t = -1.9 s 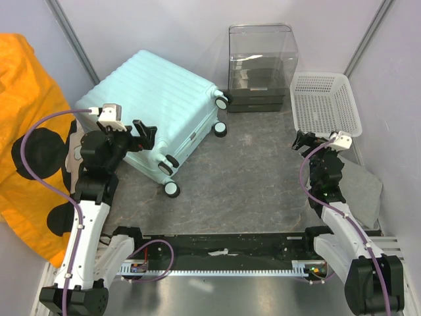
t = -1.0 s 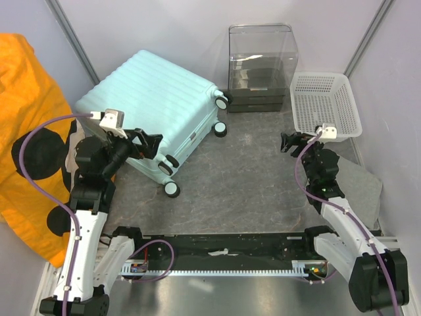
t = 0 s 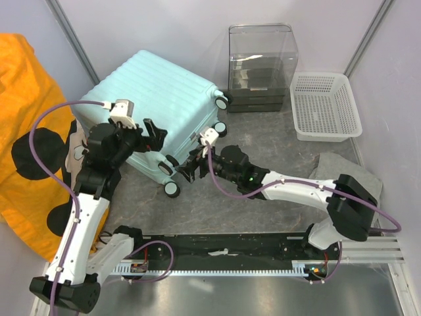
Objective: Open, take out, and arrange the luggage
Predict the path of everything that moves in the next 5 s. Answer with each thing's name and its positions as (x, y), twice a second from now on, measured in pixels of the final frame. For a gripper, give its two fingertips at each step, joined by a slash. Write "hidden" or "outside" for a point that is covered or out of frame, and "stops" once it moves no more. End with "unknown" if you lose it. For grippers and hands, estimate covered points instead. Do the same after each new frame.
mint hard-shell suitcase: (152, 116) (152, 116) (153, 116) (161, 120) (173, 126) (184, 129) (195, 131) (203, 133) stops
robot's left gripper: (144, 129)/(166, 131) (120, 121)/(143, 118) (114, 128)/(137, 123) (110, 128)/(133, 123) (115, 127)/(138, 123) (122, 126)/(144, 124) (130, 131)/(150, 128) (133, 134)/(152, 131) (141, 141)/(159, 137) (143, 141)/(159, 138) (136, 131)/(154, 127)
robot's right gripper: (176, 167)/(190, 153) (161, 176)/(173, 159) (163, 175)/(170, 165) (183, 175)/(191, 166) (201, 180)/(210, 170) (231, 178)/(242, 167) (257, 170)/(270, 161) (272, 164)/(282, 160) (271, 164)/(294, 157) (263, 164)/(287, 154) (252, 125)/(281, 119)

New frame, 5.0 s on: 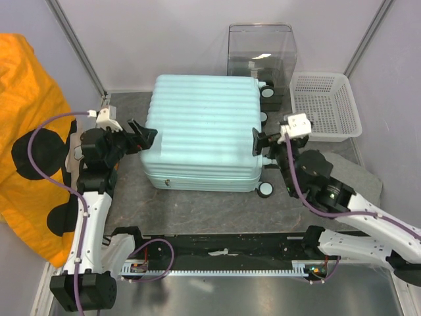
mint hard-shell suitcase: (204, 133) (204, 133) (204, 134) (198, 138) (185, 140) (172, 140) (172, 139) (179, 135) (190, 131) stops
clear plastic organizer box: (260, 67) (260, 67) (259, 67) (253, 65) (246, 67) (241, 70) (242, 70) (248, 70) (257, 70) stops
robot's left gripper: (137, 134)/(155, 130) (141, 109)/(157, 103) (147, 128)/(161, 124) (139, 147)/(154, 142) (124, 163)/(141, 154) (123, 164)/(140, 156) (124, 163)/(141, 155) (135, 156)/(151, 151) (152, 155)/(168, 152) (147, 162)/(162, 155) (144, 162)/(158, 154)
robot's right gripper: (254, 128)/(283, 121) (256, 112)/(277, 111) (244, 116)/(260, 116) (230, 113)/(245, 112) (204, 109)/(219, 107) (192, 100)/(207, 96) (187, 99)/(204, 93) (207, 102)/(225, 97) (222, 97)/(240, 92) (223, 102)/(241, 95) (221, 106)/(238, 99)

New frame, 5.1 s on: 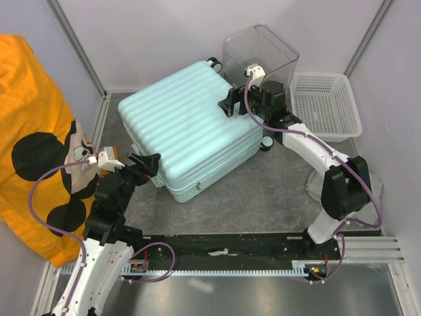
mint hard-shell suitcase: (191, 130) (191, 130) (184, 129) (181, 129) (190, 126) (197, 123) stops
robot's left gripper: (144, 162)/(158, 154) (148, 161)/(162, 154) (138, 164)/(151, 156) (151, 164)/(163, 158) (160, 154)/(173, 151) (166, 149)/(179, 147) (150, 169)/(162, 163) (150, 163)/(163, 160) (152, 159)/(162, 157) (158, 157)/(160, 157) (154, 153)/(154, 153)
robot's right gripper: (220, 104)/(237, 96) (218, 97)/(236, 90) (202, 87)/(216, 81) (167, 110)/(181, 98) (203, 95)/(220, 88) (213, 86)/(231, 82) (210, 94)/(226, 88) (209, 98)/(224, 91) (209, 100)/(223, 93) (211, 104)/(225, 96) (210, 112)/(225, 102)

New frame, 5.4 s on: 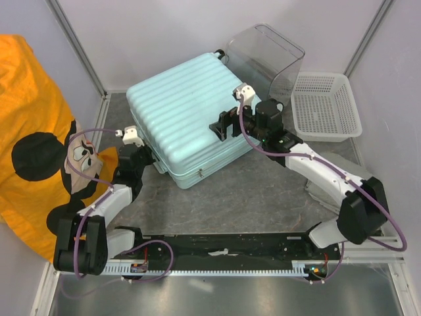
robot's left gripper: (149, 147)/(149, 147) (145, 144)/(145, 144) (145, 143)/(145, 143) (144, 142)/(144, 142) (144, 142)/(144, 142) (144, 142)/(144, 142) (143, 142)/(143, 142) (141, 139)/(141, 139) (137, 131)/(137, 131) (133, 121)/(133, 121) (130, 114)/(130, 114)
robot's right gripper: (211, 126)/(228, 114) (229, 150)/(246, 141) (206, 181)/(219, 172) (190, 182)/(201, 174) (185, 175)/(196, 170) (188, 174)/(193, 171) (189, 174)/(189, 174) (193, 176)/(193, 176) (209, 165)/(209, 165) (247, 144)/(247, 144) (274, 130)/(274, 130)

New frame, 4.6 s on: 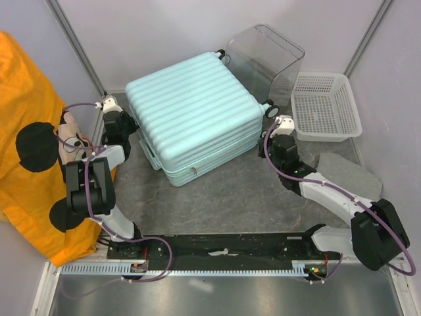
mint hard-shell suitcase: (195, 118) (195, 118) (191, 118) (181, 120) (181, 120) (183, 120) (186, 121) (188, 121) (190, 120) (190, 126) (186, 133)
clear plastic organizer box: (262, 70) (262, 70) (258, 69) (253, 70) (253, 70) (254, 70) (256, 69) stops
orange Mickey Mouse cloth: (43, 154) (43, 154) (40, 161) (39, 165) (39, 165) (39, 166) (41, 166) (42, 165) stops
robot's left gripper: (132, 119)/(132, 119) (130, 114)/(130, 114) (129, 124)/(129, 124) (126, 134)/(126, 134) (130, 139)/(132, 138) (127, 155)/(138, 143) (136, 158)/(145, 148) (143, 157)/(148, 151) (149, 154)/(150, 152) (152, 164)/(153, 162) (151, 178)/(153, 176)
robot's right gripper: (259, 140)/(259, 140) (270, 124)/(270, 124) (259, 118)/(259, 118) (248, 119)/(254, 119) (250, 121)/(269, 122) (254, 88)/(275, 89) (263, 80)/(282, 82) (275, 80)/(294, 83) (278, 78)/(298, 82) (260, 95)/(279, 97) (246, 110)/(263, 111)

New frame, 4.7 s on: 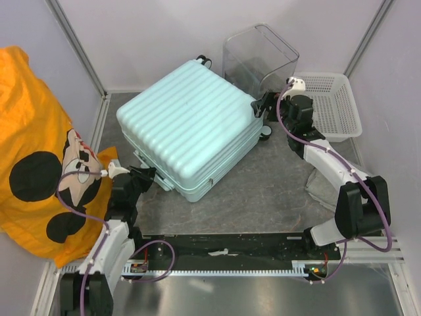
mint hard-shell suitcase: (190, 130) (184, 134) (173, 138) (170, 137) (168, 136) (166, 135) (167, 135) (167, 135) (171, 136) stops
clear plastic organizer box: (259, 70) (258, 70) (254, 70) (251, 69) (249, 69) (246, 68) (247, 68) (249, 68) (262, 69) (270, 70) (272, 70)
white perforated basket: (325, 106) (325, 106) (325, 106) (325, 106) (325, 106) (325, 106) (325, 106) (325, 106) (327, 106) (333, 106) (334, 106)
robot's left gripper: (153, 171)/(154, 168) (149, 178)/(151, 176) (140, 184)/(142, 181) (138, 184)/(140, 181) (138, 182)/(141, 180) (136, 184)/(141, 179) (130, 190)/(142, 178) stops
robot's right gripper: (253, 103)/(272, 104) (242, 112)/(258, 113) (228, 111)/(244, 112) (217, 102)/(235, 103) (217, 102)/(237, 104) (200, 119)/(219, 111) (182, 90)/(201, 84) (201, 83)/(221, 80) (234, 84)/(255, 83) (246, 87)/(267, 85) (227, 100)/(246, 95)

